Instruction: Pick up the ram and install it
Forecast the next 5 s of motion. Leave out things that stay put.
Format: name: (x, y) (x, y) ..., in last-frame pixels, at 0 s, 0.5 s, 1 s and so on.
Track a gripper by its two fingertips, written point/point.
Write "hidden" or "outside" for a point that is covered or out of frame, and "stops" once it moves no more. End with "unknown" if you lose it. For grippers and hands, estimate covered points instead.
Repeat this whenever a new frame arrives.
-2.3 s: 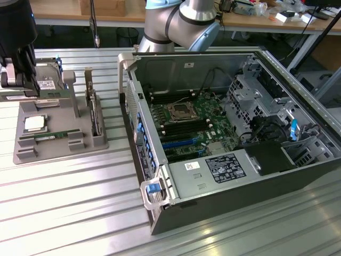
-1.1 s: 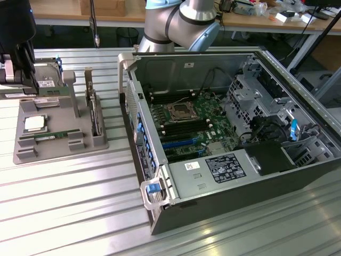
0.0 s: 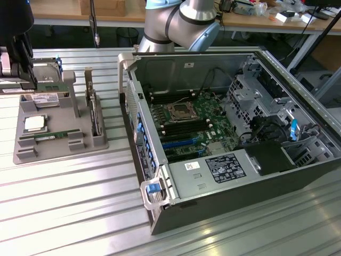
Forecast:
green RAM stick: (29, 89) (28, 87) (27, 85) (26, 83) (25, 81) (24, 80) (23, 78) (22, 76) (22, 74) (22, 75) (24, 77)
gripper: (31, 87)/(31, 88) (30, 85)/(30, 86) (29, 83)/(29, 84) (29, 81)/(29, 83) (28, 79)/(28, 80) (27, 77)/(27, 78) (26, 75)/(26, 77) (26, 74)/(25, 75) (24, 71)/(24, 72) (24, 71)/(24, 72) (24, 79)/(24, 81)

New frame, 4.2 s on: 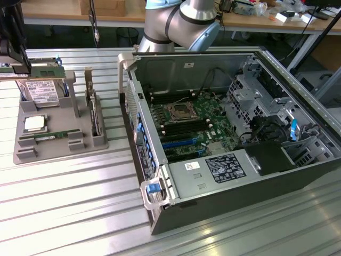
green RAM stick: (21, 74) (23, 76) (25, 78) (27, 81) (30, 82) (32, 81) (35, 81) (38, 81) (41, 81) (43, 81) (45, 81)
gripper: (24, 71)/(24, 72) (24, 73)/(24, 74) (24, 79)/(24, 81) (27, 79)/(27, 80) (32, 79)/(32, 80) (35, 79)/(35, 80) (37, 79)/(37, 80) (41, 78)/(41, 80) (44, 78)/(44, 79) (46, 78)/(46, 79) (48, 78)/(48, 79)

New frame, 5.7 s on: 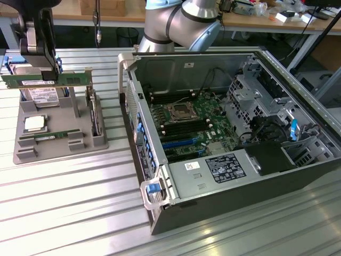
green RAM stick: (48, 81) (53, 80) (58, 80) (63, 80) (71, 80) (78, 79) (85, 79) (91, 79) (96, 78) (101, 78) (105, 78)
gripper: (52, 78)/(52, 79) (57, 77)/(57, 79) (62, 77)/(62, 78) (68, 77)/(68, 78) (74, 77)/(74, 78) (82, 76)/(82, 77) (88, 76)/(88, 77) (94, 76)/(94, 77) (100, 76)/(100, 77) (104, 75)/(104, 77) (111, 75)/(111, 76)

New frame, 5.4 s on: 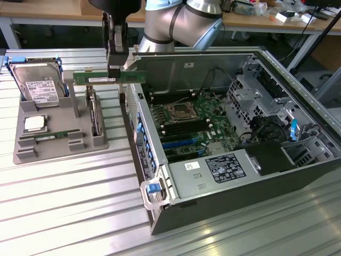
green RAM stick: (109, 78) (113, 78) (117, 78) (121, 77) (125, 77) (129, 77) (132, 77) (136, 77) (140, 77) (143, 77) (146, 76)
gripper: (114, 75)/(114, 76) (118, 75)/(118, 76) (122, 75)/(122, 76) (125, 75)/(125, 76) (130, 75)/(130, 76) (132, 74)/(133, 75) (136, 74)/(136, 75) (139, 74)/(139, 75) (142, 74)/(142, 75) (146, 74)/(146, 75) (150, 74)/(151, 75)

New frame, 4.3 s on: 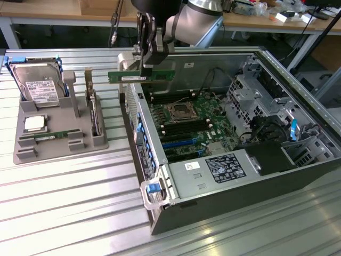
green RAM stick: (142, 77) (145, 77) (148, 76) (151, 76) (154, 76) (157, 76) (160, 76) (164, 76) (167, 76) (170, 76) (173, 76)
gripper: (144, 74)/(144, 75) (149, 74)/(149, 75) (152, 74)/(152, 75) (154, 74)/(154, 75) (157, 73)/(157, 74) (160, 73)/(160, 74) (163, 73)/(164, 74) (167, 73)/(167, 74) (171, 73)/(171, 74) (173, 73)/(174, 74) (176, 73)/(176, 74)

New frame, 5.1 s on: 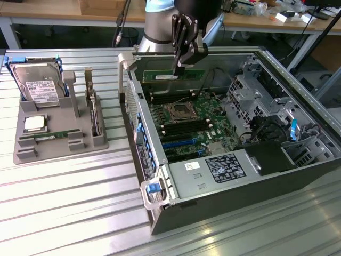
green RAM stick: (174, 76) (176, 76) (178, 76) (180, 76) (182, 76) (184, 76) (186, 76) (188, 76) (190, 76) (192, 76) (194, 76)
gripper: (176, 73)/(177, 74) (179, 73)/(180, 74) (181, 73)/(181, 74) (183, 73)/(184, 74) (185, 73)/(185, 74) (187, 73)/(188, 74) (189, 73)/(190, 74) (192, 73)/(192, 74) (194, 73)/(194, 74) (196, 73)/(196, 74) (197, 73)/(198, 74)

